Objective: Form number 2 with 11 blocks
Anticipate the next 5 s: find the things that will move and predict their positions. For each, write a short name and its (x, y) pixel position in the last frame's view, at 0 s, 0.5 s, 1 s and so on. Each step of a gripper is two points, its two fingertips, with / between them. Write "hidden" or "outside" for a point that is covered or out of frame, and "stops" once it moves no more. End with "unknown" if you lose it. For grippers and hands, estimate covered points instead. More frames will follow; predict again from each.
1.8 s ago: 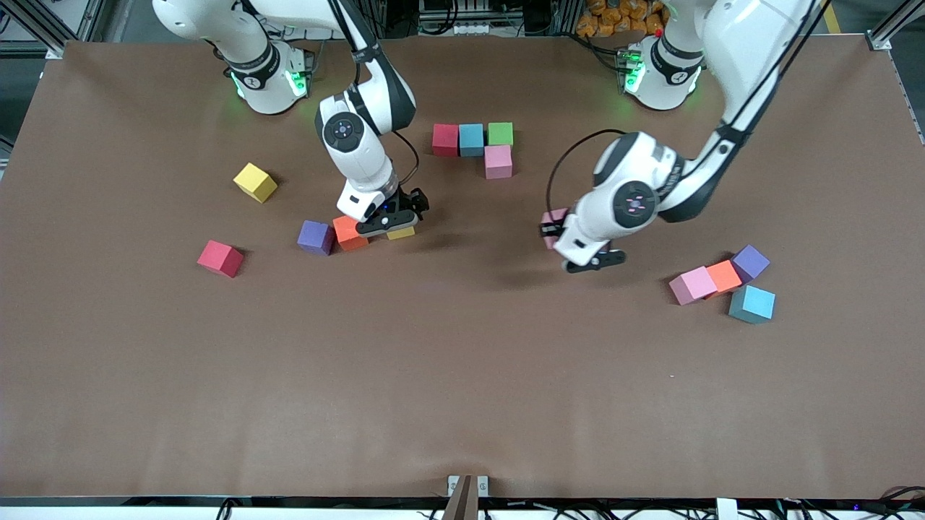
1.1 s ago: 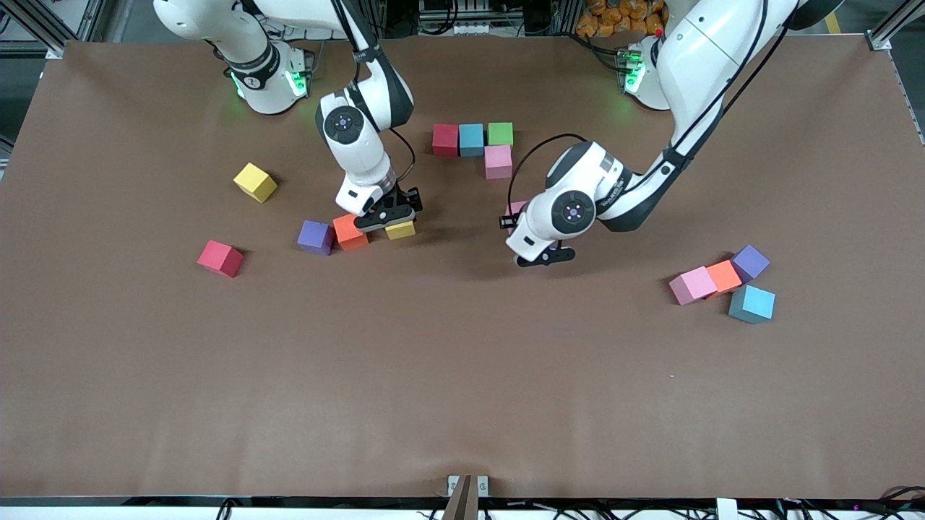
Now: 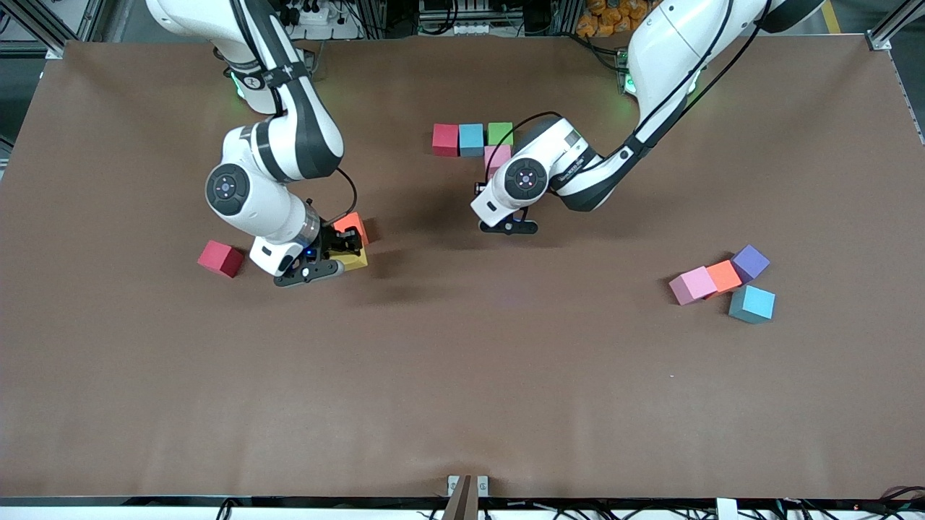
yellow block: (350, 254) (354, 253) (349, 266) (353, 266) (360, 264) (387, 244) (415, 221) (439, 204) (455, 195) (467, 189) (473, 188)
robot's left gripper: (490, 193)/(512, 194) (488, 190)/(510, 191) (487, 187)/(509, 187) (486, 187)/(516, 187) (485, 189)/(520, 187) (485, 192)/(521, 183) (521, 219)/(559, 202) (607, 266)/(647, 253) (657, 279)/(702, 286) (694, 276)/(732, 303) (693, 275)/(726, 306)
robot's right gripper: (335, 258)/(357, 252) (342, 255)/(361, 243) (346, 275)/(349, 252) (353, 277)/(352, 254) (359, 273)/(358, 250) (386, 253)/(384, 230) (416, 227)/(415, 206) (441, 209)/(441, 189) (457, 201)/(459, 182) (469, 195)/(471, 176) (474, 194)/(477, 176)

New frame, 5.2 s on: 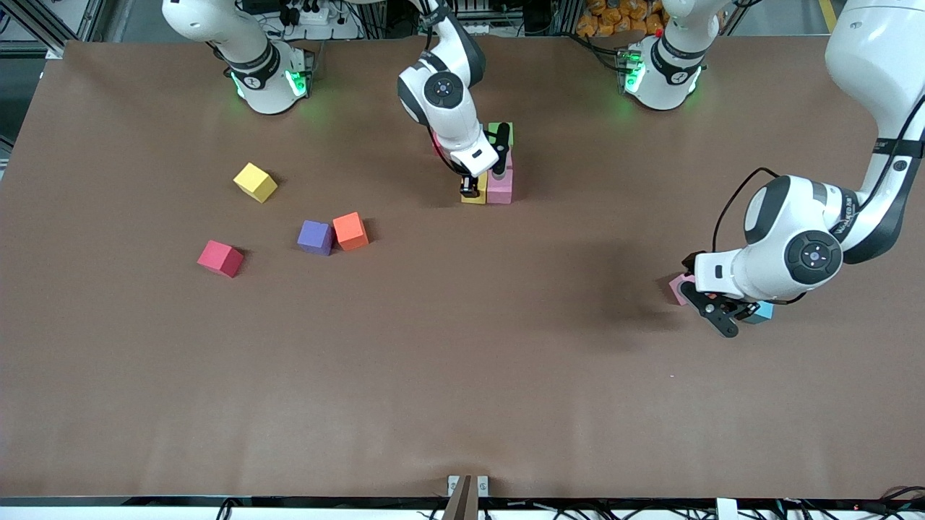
pink block: (692, 285) (692, 285) (692, 285) (692, 285) (687, 286) (680, 287) (672, 287) (629, 282) (581, 263) (539, 237) (506, 213)
robot's left gripper: (690, 275)/(721, 305) (694, 277)/(724, 307) (685, 271)/(715, 299) (683, 271)/(712, 300) (679, 272)/(708, 299) (682, 277)/(703, 296) (680, 280)/(700, 296) (624, 278)/(647, 289) (572, 261)/(596, 262) (536, 243)/(558, 233) (505, 222)/(521, 205)
robot's right gripper: (475, 194)/(478, 176) (473, 201)/(478, 172) (468, 202)/(474, 168) (422, 222)/(431, 185) (357, 238)/(384, 208) (313, 245)/(350, 230) (327, 240)/(363, 231) (339, 238)/(375, 228) (335, 242)/(370, 230) (324, 248)/(359, 235) (322, 243)/(357, 234)

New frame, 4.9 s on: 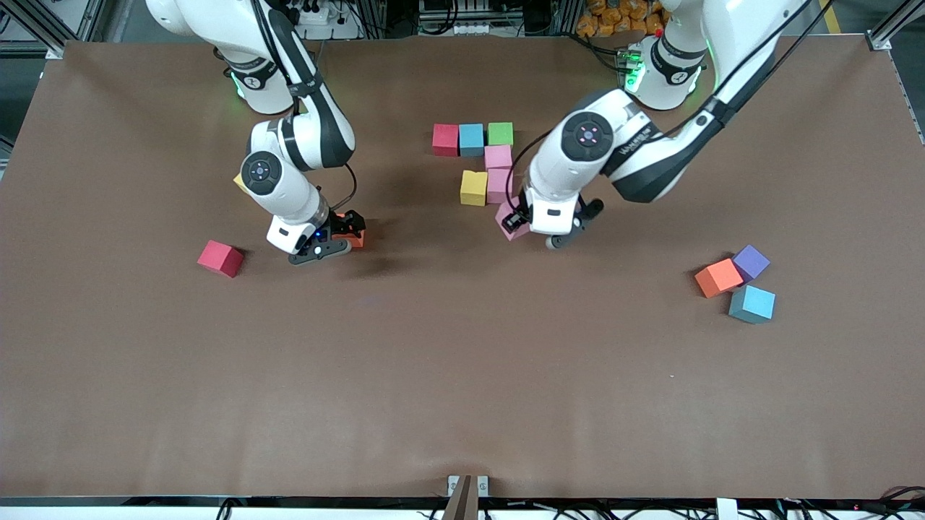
pink block: (513, 220) (482, 192) (465, 174) (459, 173) (451, 183) (443, 179) (436, 179) (434, 176) (437, 173) (440, 175) (442, 179)
orange block: (348, 234) (349, 231) (357, 229) (353, 246) (344, 256) (340, 257) stops
robot's left gripper: (512, 227)/(530, 211) (482, 200)/(492, 178) (469, 182)/(473, 160) (467, 180)/(467, 157) (458, 195)/(457, 173) (449, 187)/(448, 164) (442, 188)/(441, 166) (439, 182)/(438, 160) (442, 178)/(442, 158) (446, 183)/(445, 163) (447, 187)/(446, 167)
robot's right gripper: (322, 245)/(357, 235) (325, 234)/(360, 231) (345, 228)/(366, 226) (340, 247)/(362, 243) (327, 255)/(348, 250) stops

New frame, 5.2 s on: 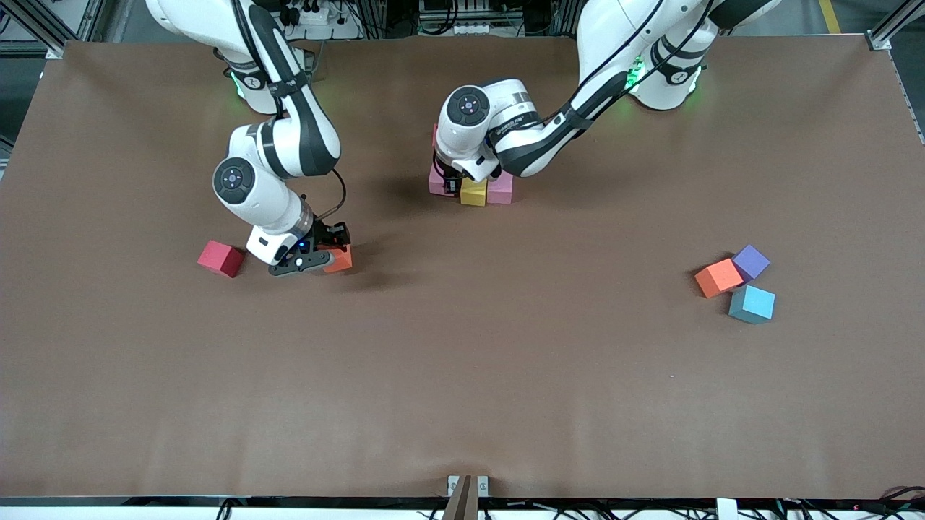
orange block: (337, 257) (337, 257) (337, 257) (345, 254) (364, 246) (381, 241) (395, 241) (413, 235) (437, 223) (447, 214) (447, 211)
robot's left gripper: (448, 187)/(447, 167) (451, 190)/(450, 171) (452, 194)/(450, 174) (452, 200)/(450, 166) (449, 197)/(448, 164) (447, 196)/(446, 162) (453, 195)/(453, 161) (476, 210)/(479, 174) (528, 251)/(539, 214) (565, 269)/(590, 237) (650, 287)/(687, 270)
robot's right gripper: (322, 254)/(343, 248) (322, 254)/(343, 248) (322, 254)/(343, 248) (322, 254)/(343, 249) (341, 249)/(362, 245) (371, 236)/(392, 235) (377, 238)/(398, 238) (405, 231)/(425, 232) (428, 218)/(447, 220) (436, 209)/(455, 210) (437, 207)/(456, 208)

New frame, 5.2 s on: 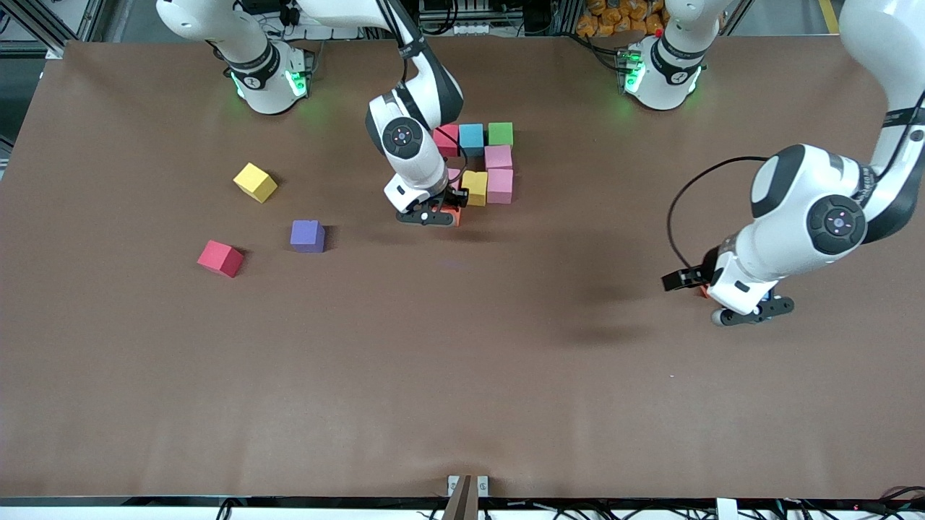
orange block: (718, 279) (718, 279) (718, 279) (718, 279) (718, 279) (718, 279) (718, 279) (718, 282) (713, 290) (667, 301) (593, 298)
purple block: (306, 235) (306, 235) (306, 235) hidden (306, 235) (306, 235) (306, 235) (306, 235) (308, 235) (316, 241) (332, 242)
robot's left gripper: (667, 287)/(708, 277) (705, 280)/(749, 298) (717, 274)/(753, 304) (716, 265)/(749, 295) (709, 265)/(740, 295) (709, 265)/(739, 294) (711, 262)/(739, 290) (712, 266)/(738, 291) (712, 274)/(732, 290) (671, 293)/(694, 307) (571, 291)/(596, 301)
robot's right gripper: (437, 207)/(456, 208) (430, 205)/(460, 208) (426, 208)/(460, 214) (360, 240)/(398, 235) (313, 246)/(346, 230) (281, 244)/(316, 239) (275, 240)/(309, 239) (291, 238)/(324, 239) (294, 243)/(325, 241) (305, 249)/(325, 247) (329, 250)/(348, 247)

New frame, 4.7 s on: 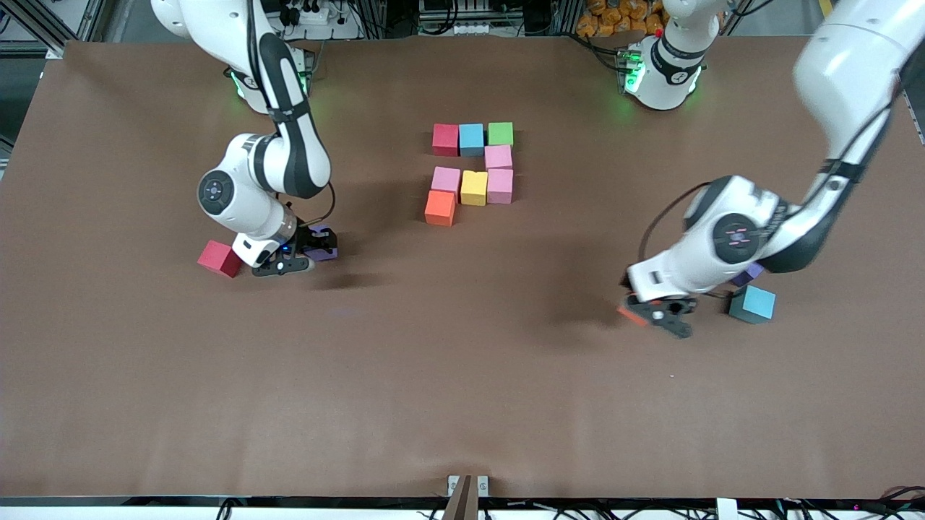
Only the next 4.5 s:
orange block: (639, 306) (565, 293) (518, 278) (480, 262) (459, 252) (445, 245) (440, 240) stops
robot's left gripper: (634, 294)/(658, 307) (546, 286)/(571, 295) (499, 271)/(524, 277) (462, 258)/(487, 259) (444, 252)/(468, 252) (431, 247)/(455, 248) (426, 240)/(450, 241) (428, 237)/(451, 238) stops
robot's right gripper: (311, 252)/(330, 249) (330, 249)/(350, 247) (330, 249)/(349, 247) (328, 250)/(347, 248) (307, 258)/(326, 257) (303, 259)/(322, 258) stops

